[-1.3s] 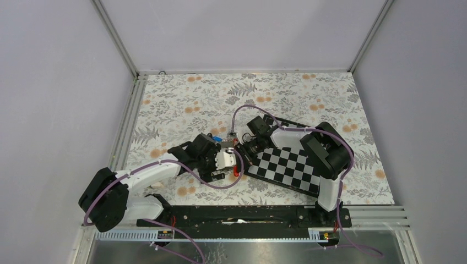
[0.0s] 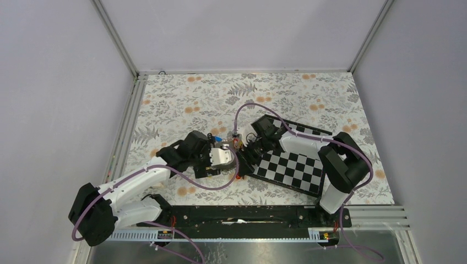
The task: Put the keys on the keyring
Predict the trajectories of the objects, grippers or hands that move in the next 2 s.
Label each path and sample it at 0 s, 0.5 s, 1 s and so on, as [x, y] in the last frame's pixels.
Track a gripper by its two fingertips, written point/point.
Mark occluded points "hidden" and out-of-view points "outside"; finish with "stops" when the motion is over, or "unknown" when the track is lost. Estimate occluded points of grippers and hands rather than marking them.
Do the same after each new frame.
robot's left gripper: [205, 149]/[209, 170] [204, 137]/[211, 157] [192, 108]/[210, 122] [175, 94]/[196, 98] [174, 99]/[195, 102]
robot's right gripper: [239, 175]/[244, 165] [244, 158]/[252, 143] [268, 122]/[285, 110] [285, 110]/[305, 104] [292, 109]/[313, 104]

